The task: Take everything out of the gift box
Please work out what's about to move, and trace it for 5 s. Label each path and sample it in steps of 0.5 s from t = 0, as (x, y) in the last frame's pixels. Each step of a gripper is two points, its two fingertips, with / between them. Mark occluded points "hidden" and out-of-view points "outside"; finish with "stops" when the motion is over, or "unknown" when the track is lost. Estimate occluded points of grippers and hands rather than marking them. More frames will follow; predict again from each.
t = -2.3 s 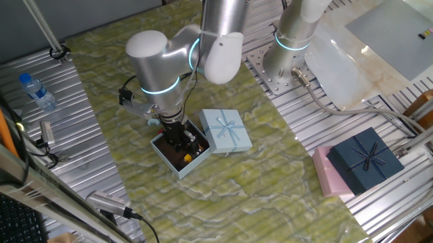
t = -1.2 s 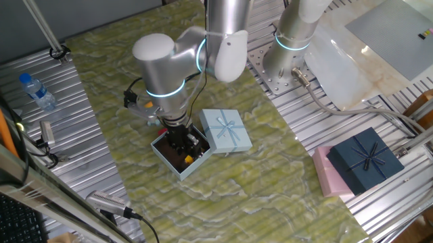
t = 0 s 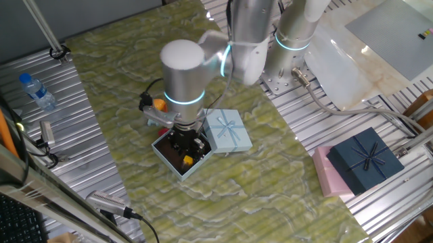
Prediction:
yellow and teal block toy: (187, 161) (186, 158) (185, 156) (185, 149) (186, 142) (182, 135) (178, 129) (175, 127) stops
gripper: (195, 161)/(180, 154) (191, 160)/(183, 156) (190, 157)/(183, 153) (191, 147)/(184, 144) (192, 140)/(184, 136) (188, 134)/(180, 131) (183, 129)/(175, 125) (180, 127)/(172, 123) stops

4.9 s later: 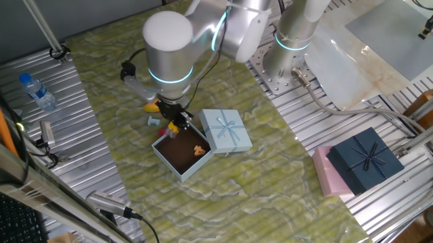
yellow and teal block toy: (173, 127) (168, 120) (165, 114) (161, 115) (156, 119) (154, 122) (152, 124) (151, 127) stops
gripper: (179, 128)/(172, 123) (174, 121)/(166, 116) (171, 114)/(164, 109) (168, 116)/(161, 112) (163, 119)/(157, 114) (160, 122)/(153, 118) (160, 125)/(153, 120) (162, 124)/(153, 119) (167, 125)/(158, 119) (171, 128)/(166, 125) (177, 133)/(172, 129)

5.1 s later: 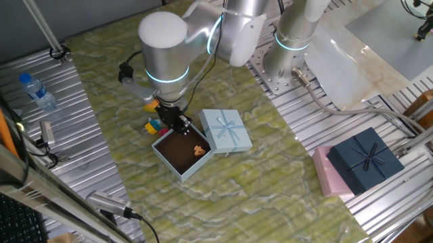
gripper: (179, 133)/(173, 130) (180, 140)/(172, 133) (181, 141)/(173, 134) (178, 139)/(174, 135) (178, 140)/(173, 135) (187, 145)/(180, 137) (190, 150)/(183, 142) (190, 151)/(183, 142) (190, 151)/(182, 143) (190, 151)/(183, 142) (196, 153)/(188, 145)

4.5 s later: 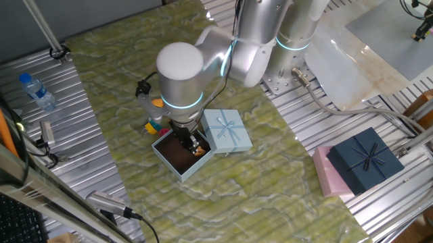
gripper: (190, 151)/(183, 142) (196, 153)/(188, 145) (196, 155)/(189, 147) (196, 154)/(189, 147) (196, 155)/(189, 147) (197, 156)/(191, 148) (200, 157)/(191, 146) (200, 156)/(191, 146) (199, 155)/(193, 147) (200, 155)/(194, 148) (201, 157)/(196, 149)

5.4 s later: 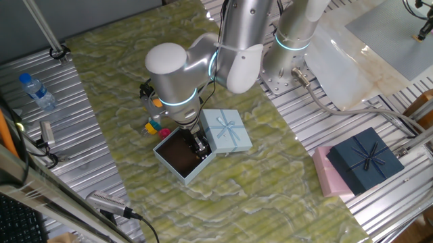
small orange animal toy: (201, 155) (202, 154) (202, 154) (202, 154) (199, 151) (194, 146) (188, 140) (184, 136) (184, 137) (184, 136) (180, 129)
gripper: (203, 157)/(197, 150) (204, 157)/(199, 149) (204, 156)/(200, 150) (204, 157)/(199, 150) (203, 154)/(198, 147) (197, 149)/(192, 142) (190, 141)/(184, 135) (187, 138)/(180, 132) (186, 139)/(180, 132) (186, 138)/(180, 131) (183, 130)/(177, 124)

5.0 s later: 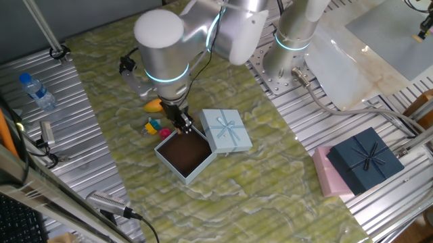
small orange animal toy: (180, 129) (176, 124) (172, 120) (170, 119) (170, 121) (170, 121) (170, 121) (171, 123) stops
gripper: (183, 130)/(177, 124) (177, 124)/(171, 118) (174, 120)/(167, 114) (174, 120)/(167, 115) (173, 123)/(166, 117) (173, 123)/(166, 117) (172, 123)/(166, 117) (173, 123)/(165, 117) (175, 124)/(163, 115) (175, 121)/(164, 112) (177, 116)/(170, 111)

